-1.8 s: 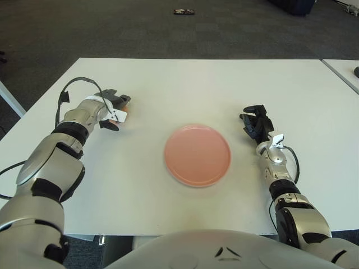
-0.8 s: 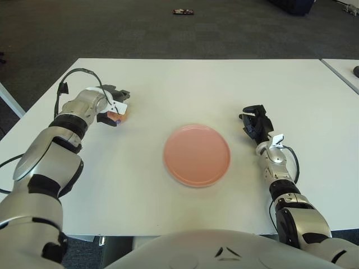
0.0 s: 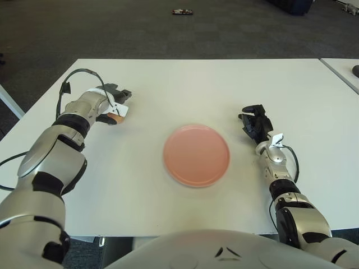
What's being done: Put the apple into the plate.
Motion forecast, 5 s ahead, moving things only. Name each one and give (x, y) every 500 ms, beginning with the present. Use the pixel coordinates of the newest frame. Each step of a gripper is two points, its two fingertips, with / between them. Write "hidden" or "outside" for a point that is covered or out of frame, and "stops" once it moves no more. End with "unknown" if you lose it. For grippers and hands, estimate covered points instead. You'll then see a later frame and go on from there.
left gripper: (116, 124)/(131, 95) (114, 129)/(130, 100) (114, 128)/(130, 101) (114, 125)/(130, 107) (113, 124)/(129, 109) (112, 124)/(127, 110) (112, 124)/(127, 110) (117, 118)/(129, 105) (126, 108)/(134, 97) (134, 98)/(138, 89) (138, 94)/(141, 86)

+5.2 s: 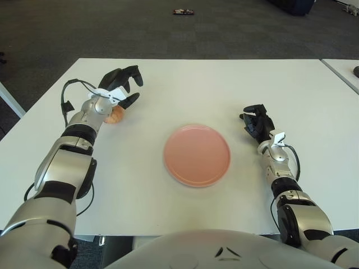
left gripper: (139, 94)/(141, 86) (139, 95)/(141, 87) (117, 113)/(126, 91) (111, 114)/(125, 84) (102, 113)/(119, 79) (101, 116)/(117, 82) (104, 121)/(118, 88) (105, 124)/(118, 91) (106, 128)/(118, 94) stops

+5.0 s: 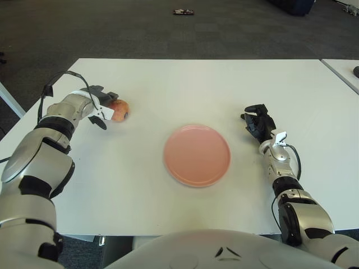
left gripper: (106, 129)/(118, 96) (107, 128)/(118, 96) (107, 128)/(119, 96) (109, 127)/(121, 96) (110, 126)/(123, 95) (111, 126)/(124, 95) (112, 125)/(125, 95) (113, 125)/(126, 94) (114, 126)/(128, 95) (116, 127)/(130, 97) (117, 127)/(131, 97)

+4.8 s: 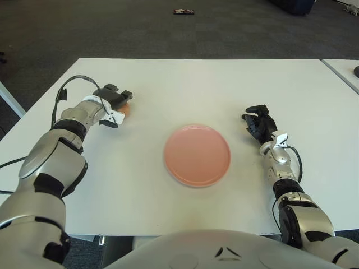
left gripper: (117, 127)/(132, 97) (116, 128)/(131, 98) (115, 127)/(130, 97) (114, 127)/(128, 97) (113, 127)/(128, 97) (112, 126)/(126, 99) (111, 122)/(126, 98) (114, 120)/(128, 99) (115, 119)/(128, 102) (115, 120)/(126, 104) (115, 121)/(125, 105)

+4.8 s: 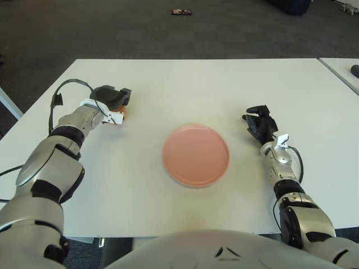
left gripper: (114, 120)/(126, 105) (115, 121)/(124, 106) (115, 121)/(123, 107) (115, 121)/(123, 107) (115, 121)/(123, 107) (115, 121)/(123, 107) (118, 119)/(124, 106) (124, 114)/(126, 105) (126, 112)/(128, 104) (129, 110)/(130, 102) (131, 109)/(133, 101)

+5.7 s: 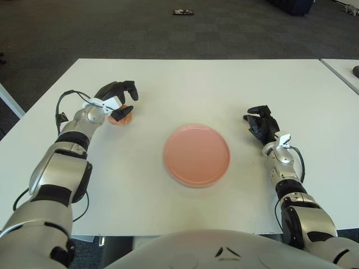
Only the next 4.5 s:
red-yellow apple: (120, 114) (122, 108) (129, 104) (138, 102) (143, 102) stops
left gripper: (133, 107)/(136, 100) (127, 109)/(129, 86) (125, 110)/(124, 77) (127, 109)/(118, 73) (127, 108)/(112, 74) (127, 107)/(107, 78) (131, 106)/(111, 80) (135, 105)/(114, 82) (138, 104)/(118, 82) (141, 104)/(121, 82)

